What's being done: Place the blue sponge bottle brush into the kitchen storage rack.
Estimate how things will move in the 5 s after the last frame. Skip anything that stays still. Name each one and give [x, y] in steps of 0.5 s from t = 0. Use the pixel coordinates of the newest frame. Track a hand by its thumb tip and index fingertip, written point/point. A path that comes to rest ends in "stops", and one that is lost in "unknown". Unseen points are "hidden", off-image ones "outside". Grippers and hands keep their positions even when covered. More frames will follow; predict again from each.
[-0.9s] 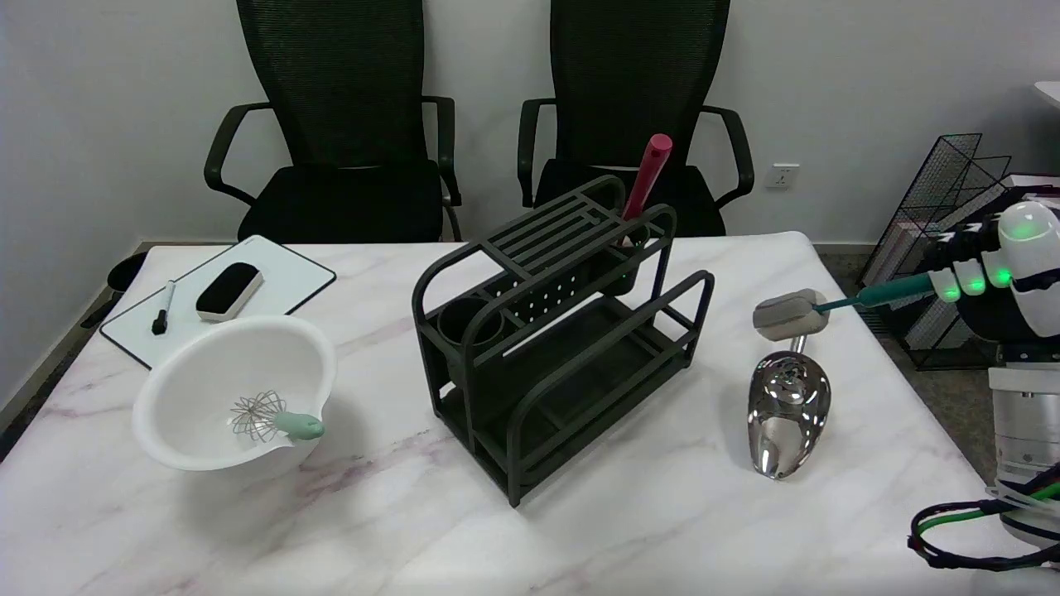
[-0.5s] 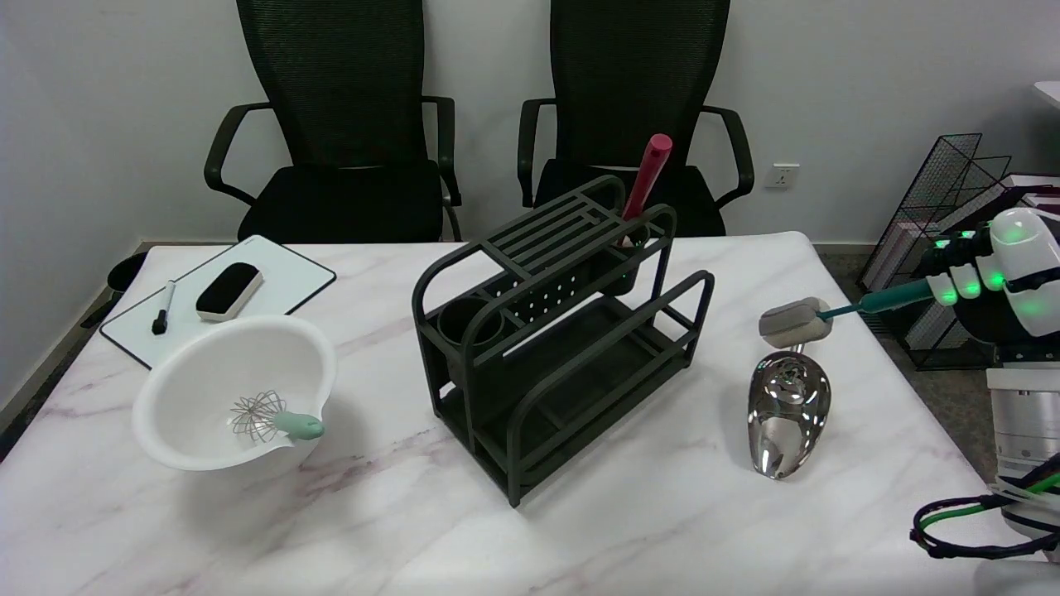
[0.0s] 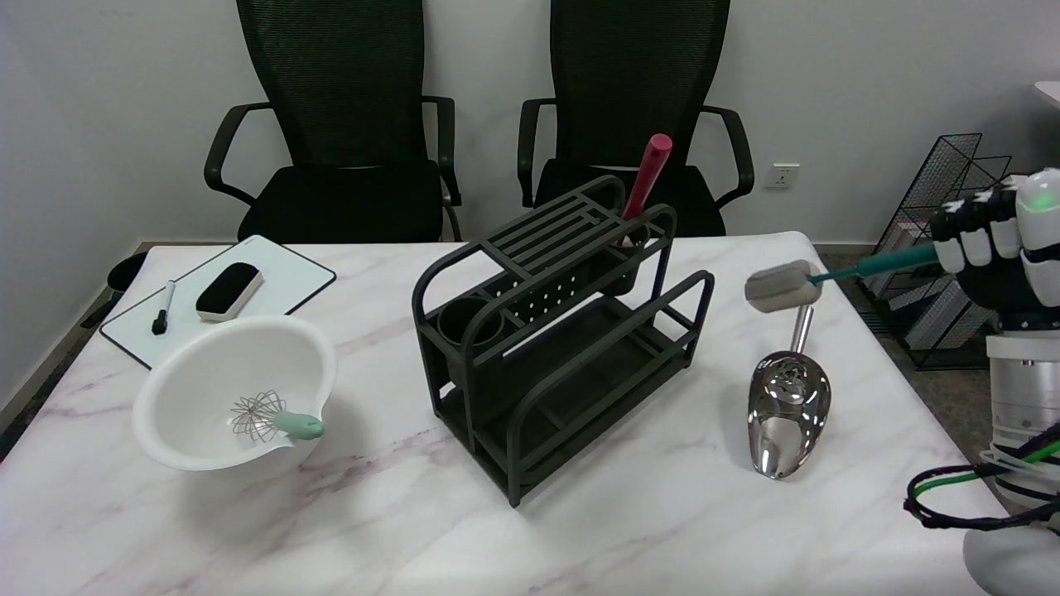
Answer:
blue-handled sponge bottle brush: [853, 272] [778, 232] [675, 200] [586, 178] [553, 200] [520, 222] [500, 237] [498, 243] [494, 243] [487, 245] [492, 253]
five-fingered robot hand: [1038, 179]/[1037, 237] [962, 106]/[939, 179] [821, 47]/[831, 98] [692, 6]/[729, 39] [608, 33]/[654, 68] [524, 61]/[578, 97] [473, 83]/[533, 118] [470, 95]/[532, 128] [465, 96]/[528, 129] [462, 93]/[527, 127] [472, 104]/[532, 139]

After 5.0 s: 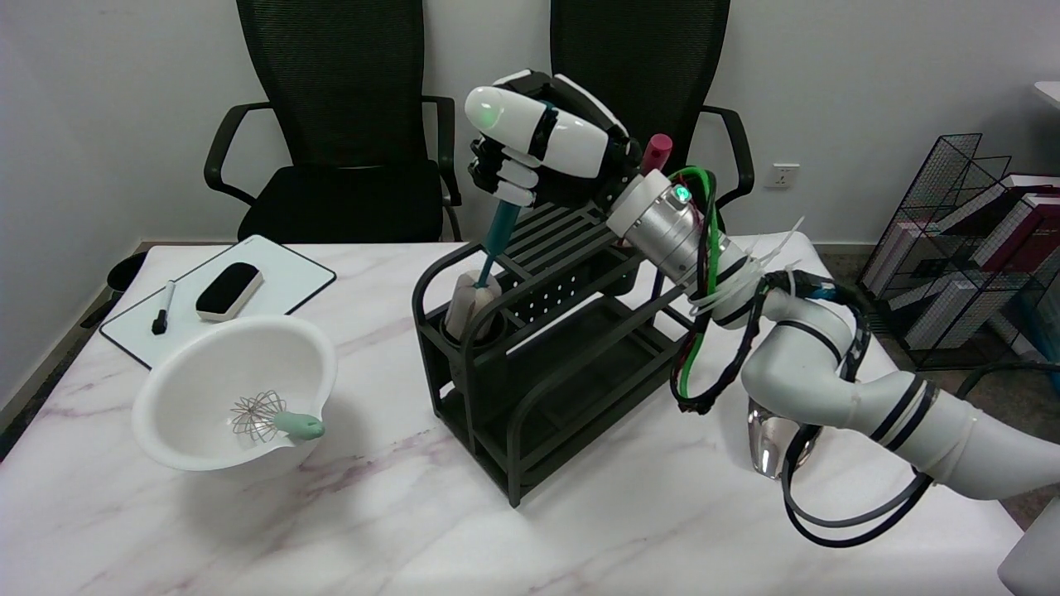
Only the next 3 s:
blue-handled sponge bottle brush: [492, 253] [498, 269] [501, 276] stops
five-fingered robot hand: [472, 104]/[532, 139] [476, 124]/[533, 156] [477, 138]/[514, 161] [494, 164]/[466, 117] [561, 170]/[510, 97] [653, 154]/[623, 111] [745, 139]/[735, 126]

